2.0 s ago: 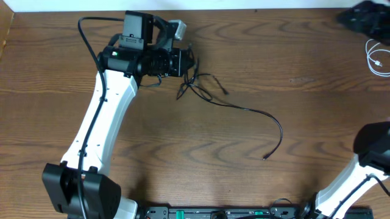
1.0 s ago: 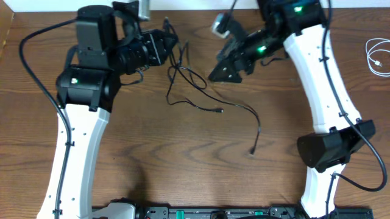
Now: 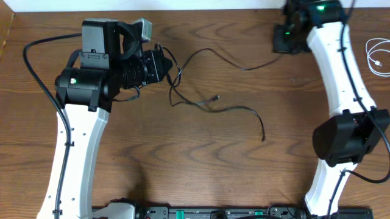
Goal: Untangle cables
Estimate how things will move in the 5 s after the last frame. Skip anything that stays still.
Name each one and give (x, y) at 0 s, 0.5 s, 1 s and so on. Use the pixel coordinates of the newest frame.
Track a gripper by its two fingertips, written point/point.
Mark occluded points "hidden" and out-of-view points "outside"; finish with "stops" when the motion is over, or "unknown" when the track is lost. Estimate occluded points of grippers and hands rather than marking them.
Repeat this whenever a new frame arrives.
long black cable: (210, 76) (235, 82) (268, 97) (296, 73) (344, 70) hidden hidden (388, 100) stops
black USB cable: (206, 96) (202, 102) (163, 108) (165, 101) (180, 99) (185, 97) (195, 96) (203, 92) (216, 76) (223, 67) (220, 68)
coiled white cable: (379, 57) hidden (379, 57) (379, 57) (379, 57) (387, 66) (388, 69) stops
robot's left gripper: (170, 63)/(171, 63) (157, 70)/(158, 69) (95, 76)/(97, 75) (106, 66)/(108, 65) (129, 63)/(130, 63) (142, 57)/(144, 56) (149, 58)/(151, 58) (171, 56)/(172, 56) (203, 34)/(204, 35) (200, 11)/(200, 10) (191, 6)/(192, 5)
robot's right gripper: (282, 49)/(282, 49) (344, 60)/(344, 60) (381, 78)/(381, 78) outside outside outside outside outside (301, 23)/(321, 27) (227, 58)/(240, 44) (222, 71)/(223, 57)

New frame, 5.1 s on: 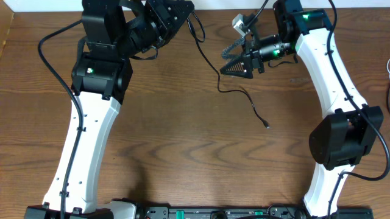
black USB cable: (219, 68) (218, 67) (256, 85) (326, 33) (353, 44) (356, 50) (362, 45) (363, 42) stops
robot's left gripper: (191, 6)/(192, 5) (191, 14)/(192, 13) (160, 59)/(178, 47) (150, 61)/(170, 52) (149, 61)/(169, 52) (149, 61)/(169, 52) (149, 59)/(170, 54) (141, 63)/(174, 62) stops
robot's right gripper: (221, 71)/(222, 57) (206, 64)/(206, 64) (239, 44)/(239, 44) outside outside outside outside (298, 55)/(326, 64) (252, 79)/(284, 80) (247, 84)/(281, 84) (236, 69)/(273, 60)

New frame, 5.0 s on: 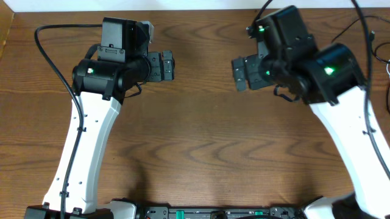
robot's left gripper: (142, 63)/(174, 63) (142, 63)/(174, 63) (142, 63)/(174, 63) (142, 63)/(174, 63) (142, 63)/(174, 63) (142, 63)/(174, 63) (141, 66)/(174, 65) (133, 54)/(168, 59) (114, 92)/(149, 97) (116, 118)/(149, 121) (113, 124)/(145, 125)
robot's right gripper: (236, 69)/(273, 60) (279, 72)/(318, 64) (293, 108)/(331, 103) (287, 120)/(322, 115) (285, 124)/(318, 120) stops

